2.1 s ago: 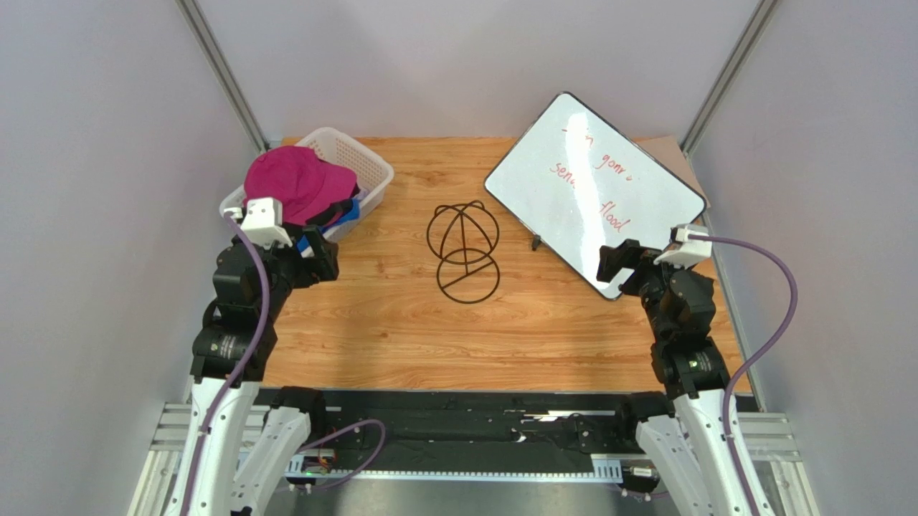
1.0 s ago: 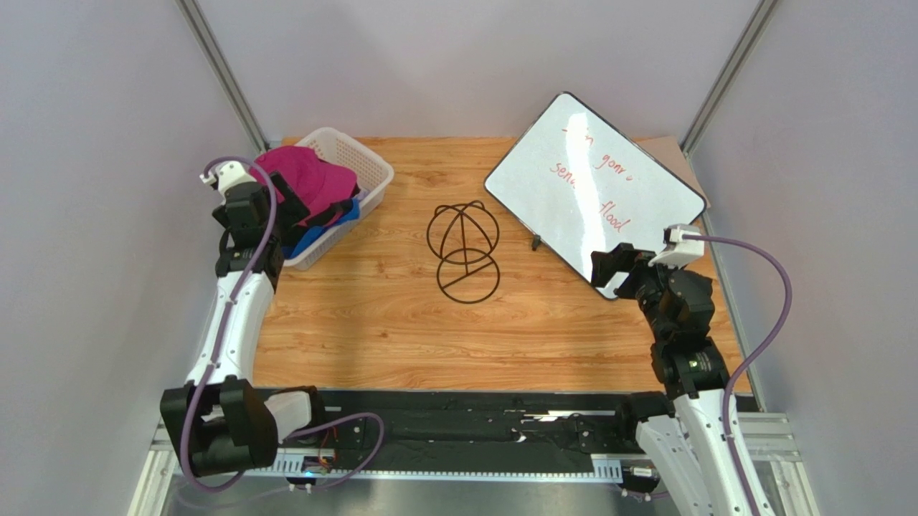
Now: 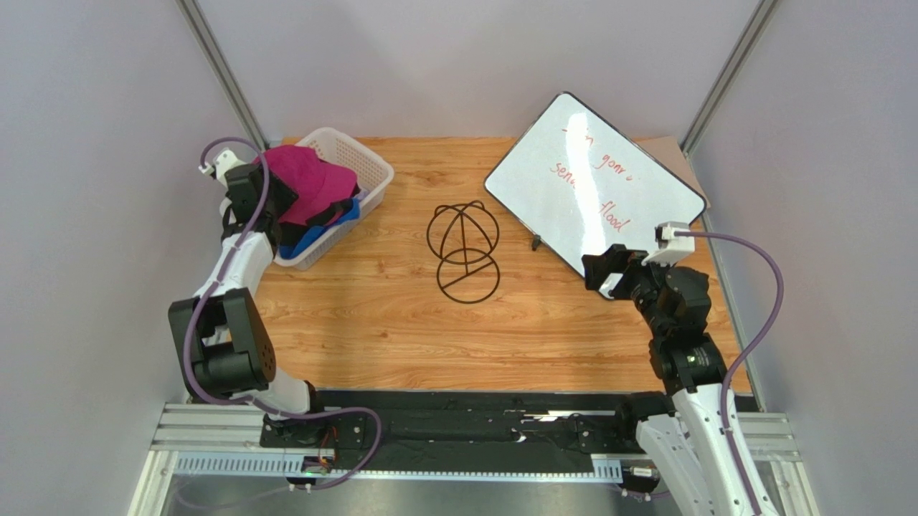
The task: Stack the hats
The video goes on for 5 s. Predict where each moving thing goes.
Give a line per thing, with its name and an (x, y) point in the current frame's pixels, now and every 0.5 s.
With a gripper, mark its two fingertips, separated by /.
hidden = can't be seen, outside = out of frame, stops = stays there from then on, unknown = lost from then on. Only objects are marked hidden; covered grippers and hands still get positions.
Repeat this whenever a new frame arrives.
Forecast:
magenta cap: (298, 183) (301, 182) (293, 178) (284, 177) (313, 172) (362, 171) (378, 172) (372, 178) (367, 183) (376, 184) (403, 182)
robot's left gripper: (273, 201)/(287, 187) (281, 194)/(281, 194) (269, 170)/(269, 170) (273, 165)/(273, 165) (299, 153)/(299, 153) (362, 153)/(362, 153) (384, 152)/(384, 152) (375, 168)/(375, 168) (372, 187)/(372, 187) (374, 200)/(374, 200) (355, 204)/(390, 210)
robot's right gripper: (583, 257)/(621, 259) (581, 258)/(620, 260) (548, 248)/(583, 245) (459, 238)/(486, 229) (420, 246)/(439, 250) (416, 248)/(430, 259) (420, 237)/(428, 253) (420, 215)/(427, 233) (416, 197)/(422, 214) (417, 185)/(418, 192) (425, 196)/(425, 196)

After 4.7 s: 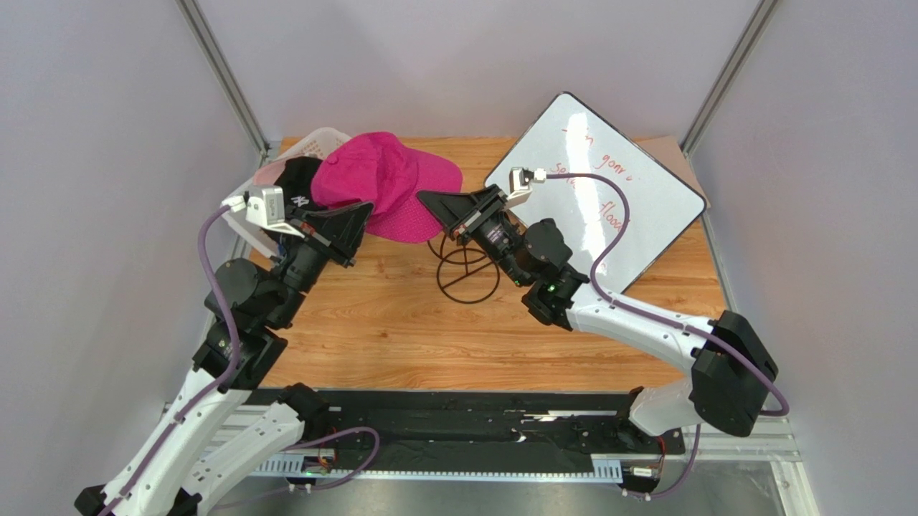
magenta cap: (384, 185) (420, 179) (440, 183) (464, 202) (483, 224) (488, 233) (487, 249) (478, 255) (469, 256) (460, 255) (458, 254)
robot's left gripper: (373, 202)/(373, 202) (346, 208)/(384, 212) (336, 211)/(376, 214) (335, 211)/(376, 213) (364, 208)/(405, 212) (399, 204)/(436, 210) (421, 209)/(455, 216) (424, 211)/(458, 218) (421, 211)/(456, 217) (417, 210)/(453, 216) (393, 210)/(428, 210)
robot's right gripper: (418, 195)/(418, 195) (442, 183)/(442, 183) (462, 183)/(462, 183) (491, 204)/(491, 204) (514, 228)/(514, 228) (520, 240)/(520, 240) (520, 251)/(521, 251) (515, 271)/(520, 274) (511, 270)/(527, 278) (526, 269)/(549, 278) (523, 276)/(546, 282)

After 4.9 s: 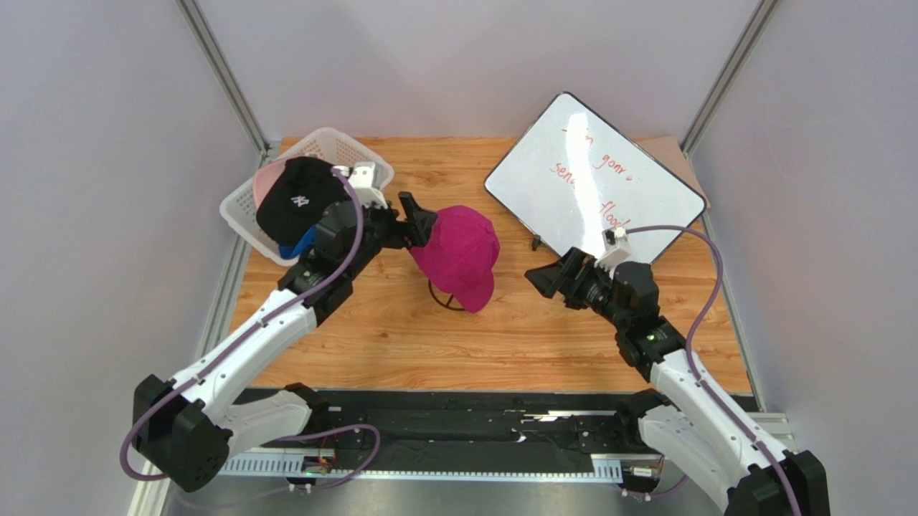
robot's left gripper: (400, 211)/(435, 213) (393, 223)/(421, 220) (403, 232)/(420, 230) (412, 231)/(412, 231) (410, 251)/(410, 251) (412, 262)/(412, 262) (411, 263)/(411, 263) (411, 260)/(411, 260) (410, 258)/(410, 258) (400, 262)/(416, 261) (374, 262)/(410, 258)
robot's right gripper: (525, 274)/(548, 281) (511, 285)/(534, 287) (510, 286)/(534, 288) (511, 284)/(535, 285) (509, 273)/(533, 272) (498, 256)/(522, 253) (490, 255)/(517, 253) (513, 263)/(535, 271) (506, 259)/(524, 266) stops

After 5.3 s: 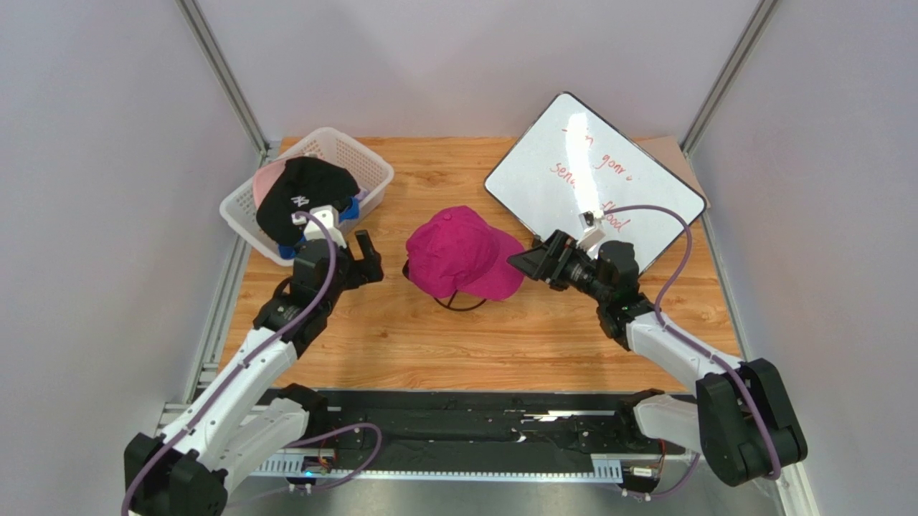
robot's left gripper: (339, 262)/(378, 255) (303, 227)/(344, 217) (310, 203)/(344, 194) (325, 200)/(351, 194) (338, 203)/(341, 203) (330, 190)/(330, 190) (321, 195)/(335, 190) (287, 203)/(312, 191) (280, 175)/(304, 163) (279, 177)/(302, 165) (289, 174)/(289, 174)

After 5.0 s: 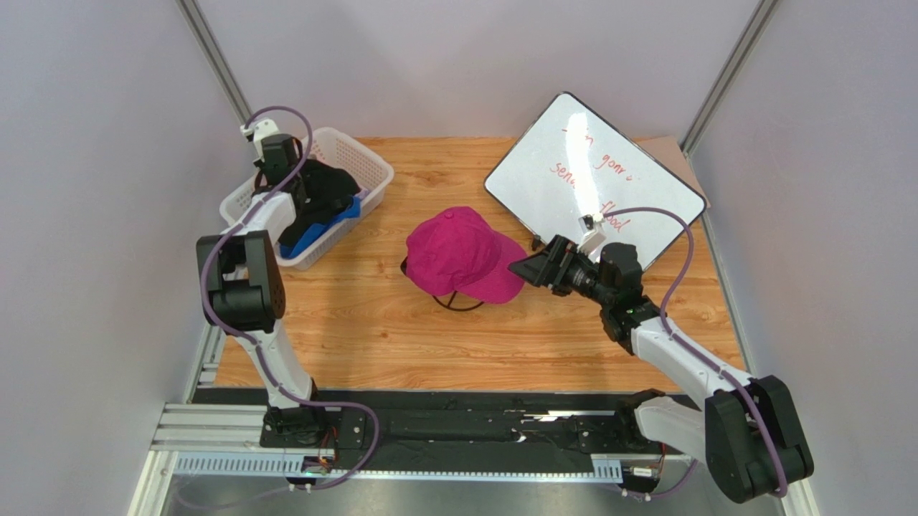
black cap with white logo: (307, 198) (297, 179) (312, 166) (338, 165) (341, 187) (340, 227) (334, 242) (330, 247) (330, 248) (331, 250) (333, 256)
robot's left gripper: (289, 174)/(289, 174) (267, 138)/(267, 138) (280, 134)/(280, 134) (322, 124)/(322, 124) (313, 147)/(313, 147) (317, 186)/(317, 186) (311, 199)/(311, 199) (309, 204)/(309, 204) (310, 206)/(310, 206) (311, 208)/(311, 208) (315, 216)/(315, 216)
robot's right gripper: (509, 266)/(526, 272) (509, 266)/(527, 273) (509, 266)/(527, 272) (513, 257)/(533, 257) (491, 231)/(512, 231) (479, 232)/(493, 230) (475, 228)/(482, 226) (476, 230)/(477, 230) (474, 217)/(477, 216) (456, 211)/(459, 209) (435, 217)/(439, 214)

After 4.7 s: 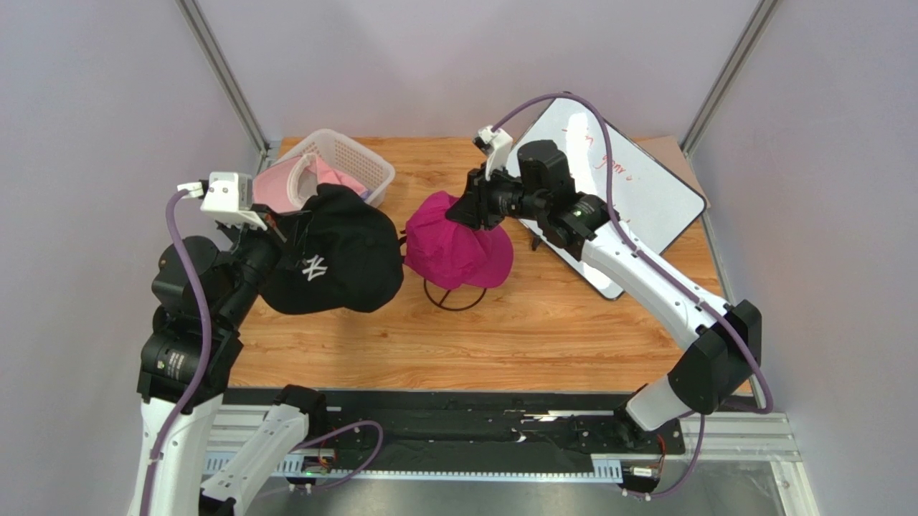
black cap with white logo: (331, 252) (334, 259) (336, 261) (336, 262) (336, 262) (347, 248) (398, 228) (422, 214) (429, 231) (446, 221) (449, 304)
robot's left gripper: (311, 210)/(311, 210) (316, 218)/(316, 218) (317, 220)/(317, 220) (319, 221)/(319, 221) (320, 221)/(320, 221) (330, 209)/(330, 209) (376, 178)/(376, 178) (397, 170)/(397, 170) (402, 195)/(402, 195) (364, 221)/(396, 252) (422, 237)/(432, 294)
robot's right gripper: (448, 214)/(451, 212) (427, 220)/(431, 216) (421, 224)/(429, 216) (414, 229)/(437, 207) (417, 220)/(447, 194) (444, 210)/(475, 185) (446, 279)/(461, 250) (452, 282)/(463, 250) (447, 236)/(447, 236) (463, 222)/(463, 222) (480, 307)/(480, 307)

